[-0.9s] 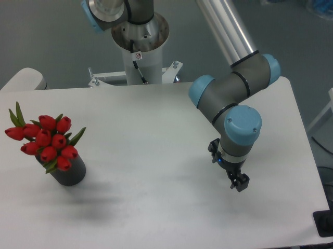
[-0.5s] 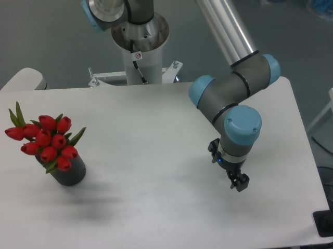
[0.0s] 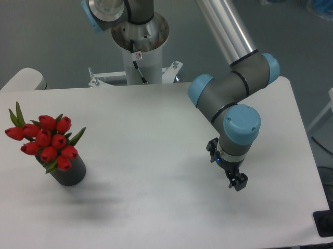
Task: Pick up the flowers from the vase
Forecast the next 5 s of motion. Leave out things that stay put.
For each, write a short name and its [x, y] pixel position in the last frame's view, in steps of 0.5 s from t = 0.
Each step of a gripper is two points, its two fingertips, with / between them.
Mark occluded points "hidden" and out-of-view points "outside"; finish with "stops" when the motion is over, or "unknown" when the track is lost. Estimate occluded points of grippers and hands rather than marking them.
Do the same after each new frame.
red tulip bouquet: [48, 142] [48, 142] [48, 142] [48, 142] [48, 142] [48, 142] [48, 142] [46, 141] [43, 139] [36, 133] [30, 128]
gripper: [231, 185]/[214, 161] [210, 180]/[193, 157] [174, 167]/[156, 144] [131, 157]/[114, 132] [96, 150]/[81, 122] [77, 148]/[64, 119] [66, 152]/[54, 123] [60, 158]/[49, 128] [50, 155]/[41, 124] [41, 145]/[38, 134] [37, 140]/[34, 132]

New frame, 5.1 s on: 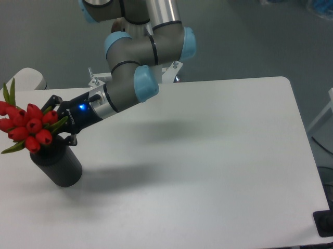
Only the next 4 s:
red tulip bouquet: [29, 127] [24, 127] [28, 130] [42, 129] [60, 129] [91, 142] [127, 168] [153, 172] [169, 173]
gripper: [35, 139]/[32, 131] [24, 141]/[21, 132] [26, 141]/[21, 132] [36, 143]/[30, 133] [56, 142]/[49, 132] [92, 158]/[84, 149] [130, 179]/[122, 172] [166, 175]/[159, 170] [182, 169]/[177, 165]

